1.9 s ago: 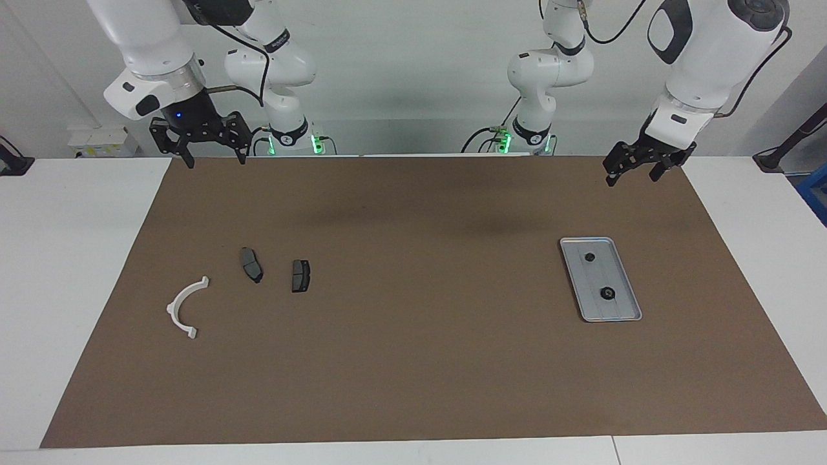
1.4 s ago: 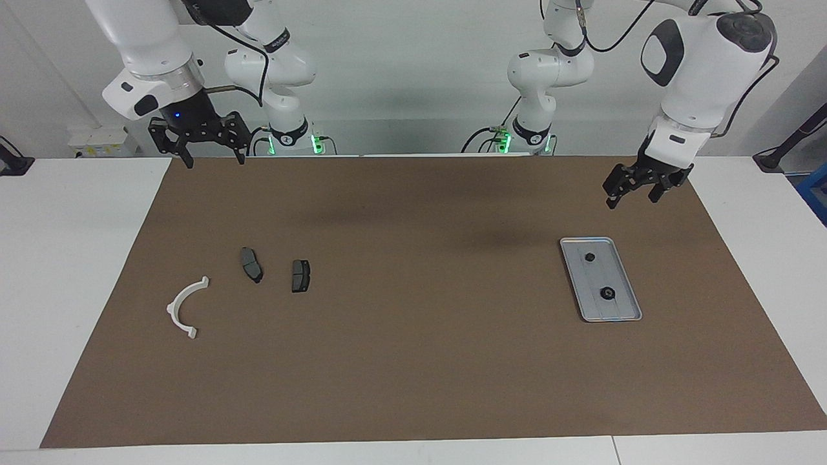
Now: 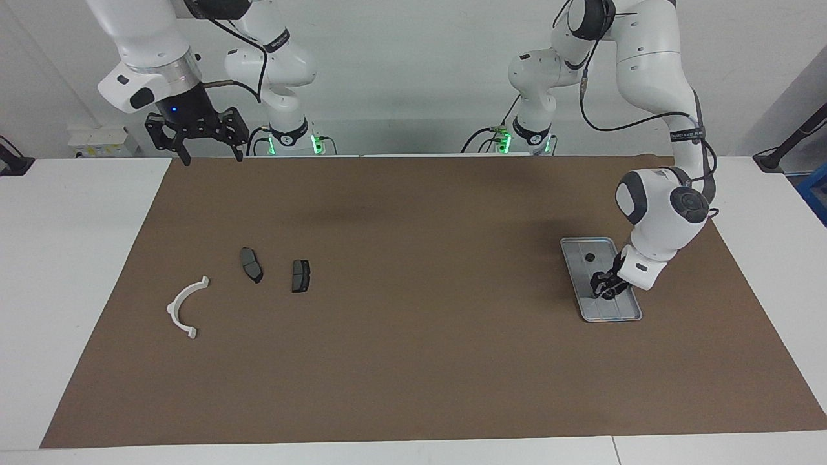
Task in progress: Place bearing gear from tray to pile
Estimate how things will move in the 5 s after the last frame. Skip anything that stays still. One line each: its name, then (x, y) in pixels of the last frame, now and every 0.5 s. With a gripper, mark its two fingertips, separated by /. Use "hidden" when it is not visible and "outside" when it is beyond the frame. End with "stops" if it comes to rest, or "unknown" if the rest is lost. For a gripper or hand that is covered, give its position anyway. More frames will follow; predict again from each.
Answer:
larger black bearing gear: (607, 293) (544, 289) (480, 285) (456, 283) stops
smaller black bearing gear: (589, 257) (589, 257) (589, 257) (589, 257) (589, 257) (589, 257) (589, 257) (589, 257) (592, 255) (603, 249) (606, 245)
robot's left gripper: (599, 295)/(619, 291) (598, 295)/(610, 292) (460, 288)/(471, 283) (454, 290)/(468, 283) (497, 276)/(527, 264) (576, 256)/(602, 252) (585, 259)/(605, 256) (582, 259)/(602, 256) (586, 258)/(594, 257) (611, 248)/(620, 247) (606, 248)/(614, 246)
robot's right gripper: (191, 162)/(239, 158) (197, 161)/(245, 157) (197, 161)/(245, 157) (199, 163)/(246, 160) (281, 192)/(324, 194) (373, 232)/(411, 239) (433, 261)/(468, 272) (446, 272)/(481, 281) (446, 278)/(480, 286) (449, 283)/(477, 290) (456, 286)/(469, 289)

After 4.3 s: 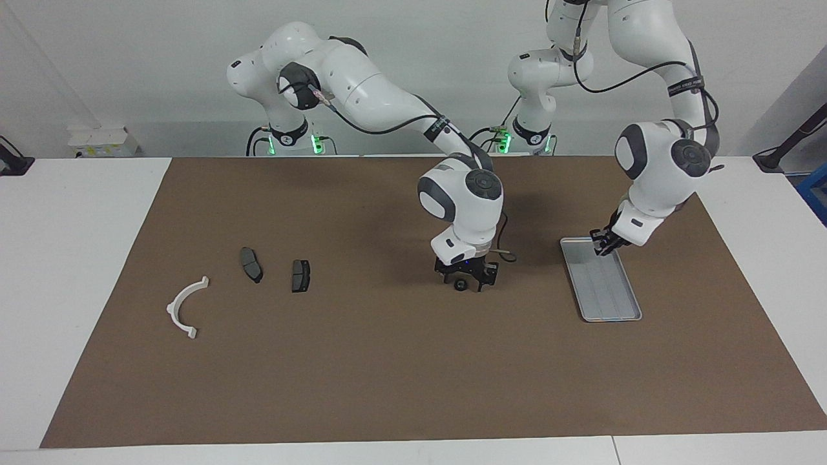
larger black bearing gear: (460, 284) (460, 284) (455, 287) (314, 281) (244, 318) (242, 334) (242, 341) stops
smaller black bearing gear: (600, 251) (608, 245) (602, 245) (553, 249) (463, 281) (465, 295) stops
robot's left gripper: (601, 252)/(609, 251) (609, 247)/(618, 246) (604, 248)/(612, 246) (552, 252)/(560, 250) (461, 290)/(469, 287) (464, 299)/(472, 296) (461, 300)/(478, 293) (577, 264)/(609, 249) (622, 204)/(658, 193) stops
robot's right gripper: (447, 282)/(479, 289) (454, 285)/(471, 290) (447, 288)/(460, 292) (306, 283)/(323, 282) (237, 327)/(253, 324) (238, 339)/(253, 335) (235, 345)/(251, 341) (276, 302)/(317, 301) (406, 248)/(443, 256) (443, 267)/(479, 274) (441, 280)/(475, 287)

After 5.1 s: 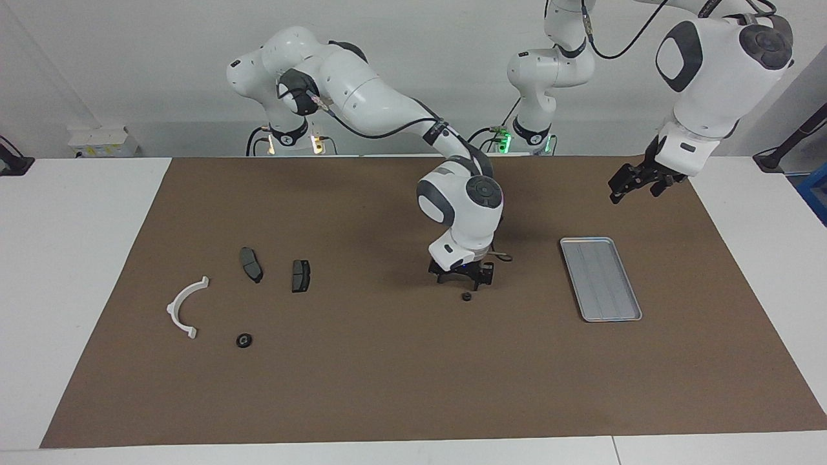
smaller black bearing gear: (467, 296) (467, 296) (465, 297) (461, 299) (451, 304) (410, 310) (336, 324) (292, 336) stops
robot's right gripper: (440, 281)/(474, 288) (440, 289)/(471, 296) (449, 296)/(468, 300) (451, 301)/(466, 304) (452, 304)/(463, 306) (404, 312)/(413, 313) (329, 324)/(340, 323) (274, 350)/(285, 348) (281, 341)/(291, 339) (281, 338)/(293, 335) (264, 335)/(303, 328)

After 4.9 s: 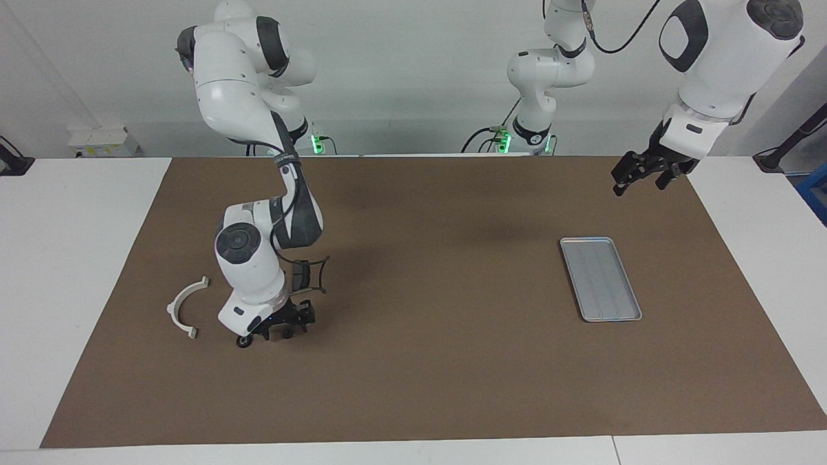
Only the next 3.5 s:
robot's right gripper: (266, 337)/(303, 329) (245, 331)/(287, 324) (227, 319)/(270, 314) (204, 220)/(253, 217) (189, 158)/(239, 154) (190, 165)/(238, 163) (181, 168)/(231, 167) (182, 168)/(232, 167)

